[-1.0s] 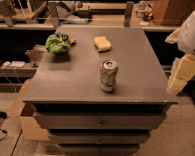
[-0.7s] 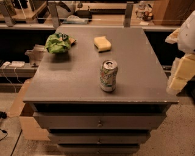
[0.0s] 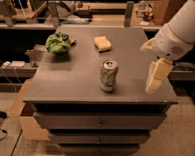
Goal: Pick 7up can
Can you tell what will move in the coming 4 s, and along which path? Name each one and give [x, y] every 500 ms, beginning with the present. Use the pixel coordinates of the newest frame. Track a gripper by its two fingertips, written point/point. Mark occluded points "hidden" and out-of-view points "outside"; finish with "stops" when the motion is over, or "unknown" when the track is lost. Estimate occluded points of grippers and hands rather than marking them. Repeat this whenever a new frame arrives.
7up soda can: [108, 76] [108, 76] [108, 76] [108, 76] [108, 76] [108, 75] [108, 72] [107, 67] [107, 62]
robot gripper: [142, 49]/[150, 91] [133, 51]/[142, 90] [125, 54]/[134, 89] [117, 56]/[130, 90] [111, 60]/[126, 93] [107, 69]/[115, 90] [106, 69]/[111, 85] [106, 66]/[111, 80] [105, 62]/[110, 75]

